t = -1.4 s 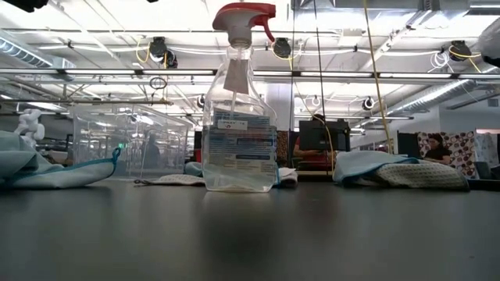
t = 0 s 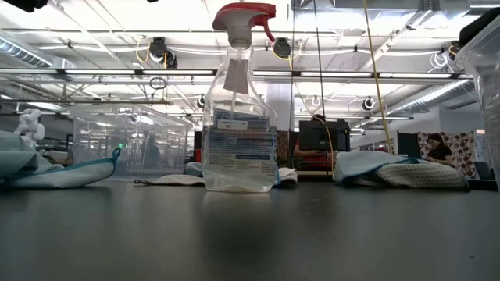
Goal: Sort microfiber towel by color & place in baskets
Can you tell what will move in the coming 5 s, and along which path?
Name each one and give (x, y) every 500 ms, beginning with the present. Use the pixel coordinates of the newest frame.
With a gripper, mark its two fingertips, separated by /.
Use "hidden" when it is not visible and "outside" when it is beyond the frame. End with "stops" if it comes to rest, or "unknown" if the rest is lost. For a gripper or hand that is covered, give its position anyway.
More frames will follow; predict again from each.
robot's left gripper: outside outside (167, 2)/outside (114, 29)/outside outside outside outside outside outside outside outside

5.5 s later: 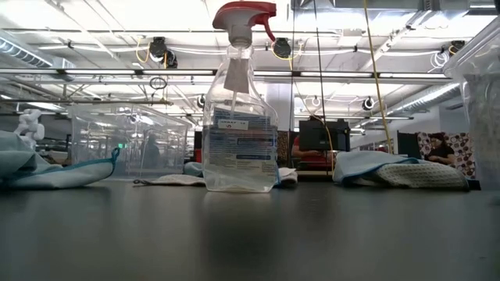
gray microfiber towel: (486, 125) (484, 90) (469, 57) (439, 19) (370, 5) hidden hidden hidden (180, 21) (158, 65) (140, 107)
robot's left gripper: outside outside outside outside outside outside outside outside outside (156, 46)/(157, 48) (148, 93)/(149, 94)

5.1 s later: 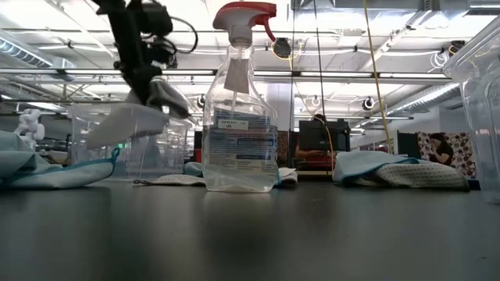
gray microfiber towel: (137, 116) (129, 136) (142, 156) (145, 161) stops
robot's left gripper: (145, 101)/(146, 101) (130, 117)/(133, 120) (127, 100)/(133, 103) (135, 69)/(136, 62) (97, 45)/(87, 25) (65, 29)/outside outside outside outside outside outside

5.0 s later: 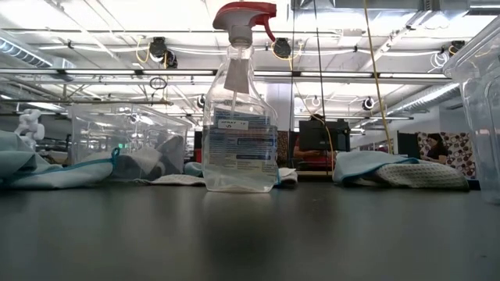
gray microfiber towel: hidden hidden hidden (139, 45) (156, 39) (162, 36) (170, 37) (162, 53) (152, 76) (144, 112) (136, 131)
robot's left gripper: outside outside outside outside outside (159, 0)/(159, 1) (166, 4)/(167, 4) (161, 25)/(162, 26) (151, 51)/(152, 52) (146, 90)/(147, 90) (134, 111)/(136, 112)

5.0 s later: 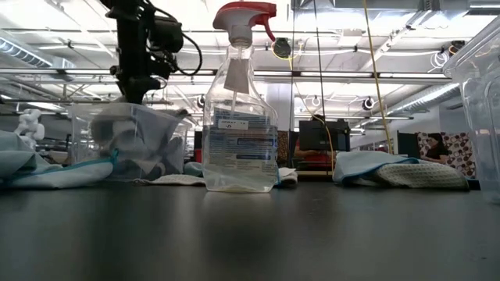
gray microfiber towel: (136, 131) (133, 134) (130, 143) stops
blue microfiber towel: (42, 165) (42, 165) (42, 165) (42, 165) (42, 165) (42, 165) (47, 171) (52, 173) (69, 158) (105, 58) (139, 14)
robot's left gripper: (134, 111)/(136, 112) (128, 109)/(132, 113) (132, 73)/(139, 73) (97, 58)/(92, 44) (65, 81)/(45, 65) (25, 132)/outside (46, 172)/(15, 181) (26, 192)/(19, 194) (67, 146)/(66, 146) (116, 37)/(115, 37) outside

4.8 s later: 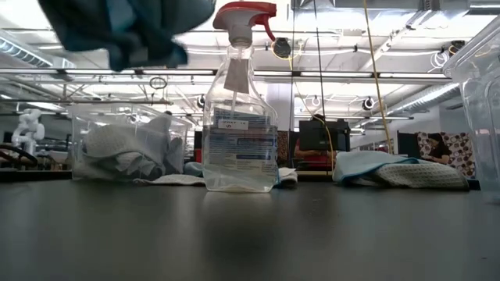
blue microfiber towel: (125, 22) (160, 3) hidden hidden hidden hidden hidden hidden hidden hidden hidden

